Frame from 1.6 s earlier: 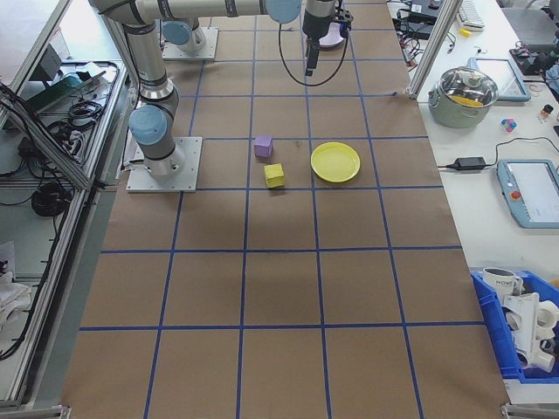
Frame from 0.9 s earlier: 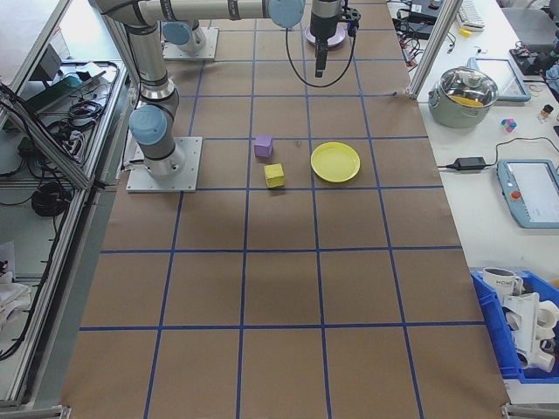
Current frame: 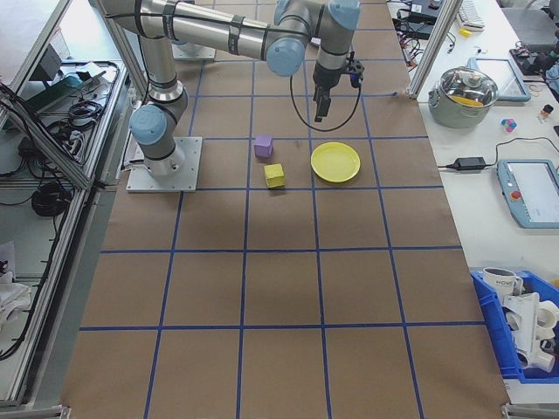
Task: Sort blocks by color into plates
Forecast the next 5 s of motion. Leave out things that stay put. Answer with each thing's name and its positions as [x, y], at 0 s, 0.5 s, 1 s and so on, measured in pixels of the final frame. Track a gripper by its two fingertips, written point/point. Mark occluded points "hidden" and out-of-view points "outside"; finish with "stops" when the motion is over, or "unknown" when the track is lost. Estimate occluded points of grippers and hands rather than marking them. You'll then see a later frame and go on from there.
yellow block: [274, 175] [274, 175] [276, 175] [282, 172] [289, 170] [298, 166] [311, 161] [325, 155] [329, 162] stops
left gripper (near arm): [317, 122]/[319, 116] [297, 152]/[298, 145] [284, 174]/[284, 165] [288, 174]/[288, 165] [292, 174]/[293, 165] [299, 173]/[300, 163] [313, 167]/[314, 158] [327, 162]/[327, 152] [317, 153]/[318, 145] [296, 150]/[298, 143] [270, 150]/[273, 142]

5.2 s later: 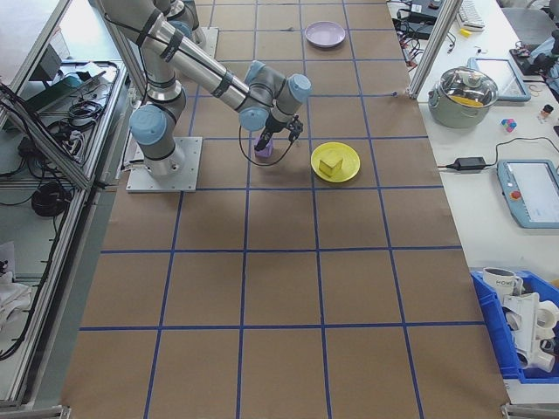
purple block: [263, 146] [263, 146] [266, 133] [272, 108] [277, 85] [280, 79] [283, 74] stops
left gripper (near arm): [258, 150]/[260, 142] [260, 149]/[262, 142] [265, 135]/[266, 128] [271, 110]/[272, 103] [277, 86]/[278, 80] [280, 78]/[281, 72] [282, 69]/[283, 65] [288, 70]/[289, 66] [296, 76]/[296, 72] stops

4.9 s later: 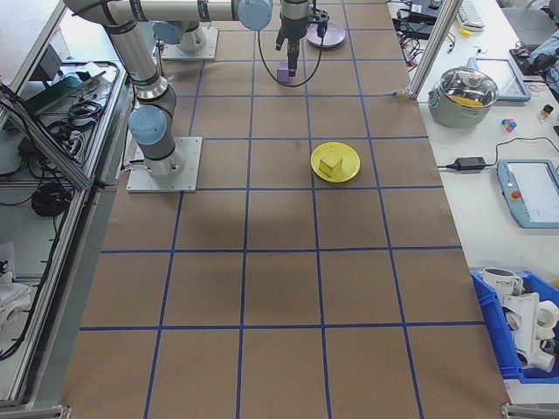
right gripper (far arm): [278, 51]/[279, 46] [280, 58]/[281, 54] [283, 66]/[284, 61] [285, 73]/[286, 67] [286, 77]/[286, 70] [290, 76]/[291, 69] [294, 74]/[295, 68] [290, 76]/[291, 69] [286, 78]/[287, 70] [284, 77]/[285, 70] [288, 66]/[289, 59]

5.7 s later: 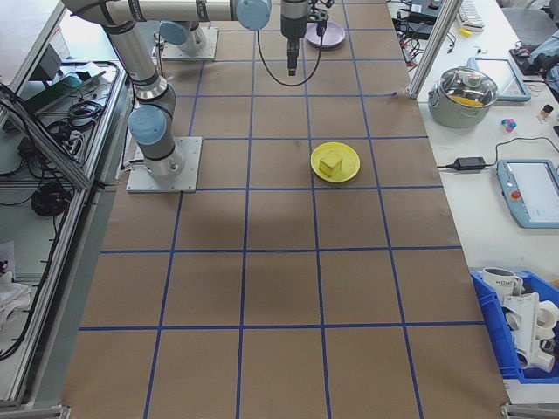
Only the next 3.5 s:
purple block: hidden hidden [333, 9] [332, 21] [331, 32] stops
right gripper (far arm): [300, 35]/[300, 30] [315, 24]/[316, 18] [330, 13]/[331, 8] [329, 22]/[330, 16] [328, 29]/[328, 24] outside outside outside

